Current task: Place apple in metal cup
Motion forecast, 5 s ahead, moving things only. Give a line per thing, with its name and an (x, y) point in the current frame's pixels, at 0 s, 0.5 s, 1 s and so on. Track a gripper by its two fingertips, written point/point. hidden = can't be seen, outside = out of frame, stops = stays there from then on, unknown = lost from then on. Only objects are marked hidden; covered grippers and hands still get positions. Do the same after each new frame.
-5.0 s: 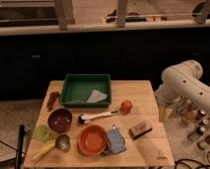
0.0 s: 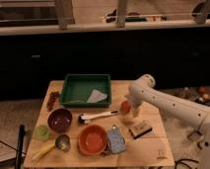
red apple: (126, 107) (126, 106) (125, 106) (124, 106) (124, 106) (123, 106) (123, 106) (122, 106) (121, 105) stops
robot's right gripper: (134, 117)/(126, 98) (133, 116)/(124, 99) (133, 117)/(124, 99) (133, 117)/(124, 99) (132, 117)/(124, 100) (133, 117)/(125, 100) (133, 116)/(126, 101) (133, 114)/(128, 102) (131, 107)/(130, 105) (129, 106)/(126, 102) (125, 106)/(121, 101)

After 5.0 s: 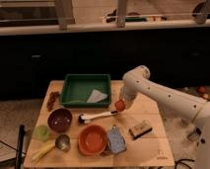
red apple: (120, 105) (115, 106) (111, 107) (106, 108) (101, 109) (96, 110) (91, 112) (87, 113) (82, 114) (77, 115) (72, 116)
robot's right gripper: (125, 106)/(121, 101) (120, 104)/(119, 103) (114, 104)/(113, 103) (109, 105)/(107, 104) (103, 104)/(102, 103) (98, 103)/(97, 102) (92, 103)/(91, 102) (87, 104)/(86, 103) (81, 105)/(80, 105) (74, 109)/(73, 109) (71, 112)/(69, 112)

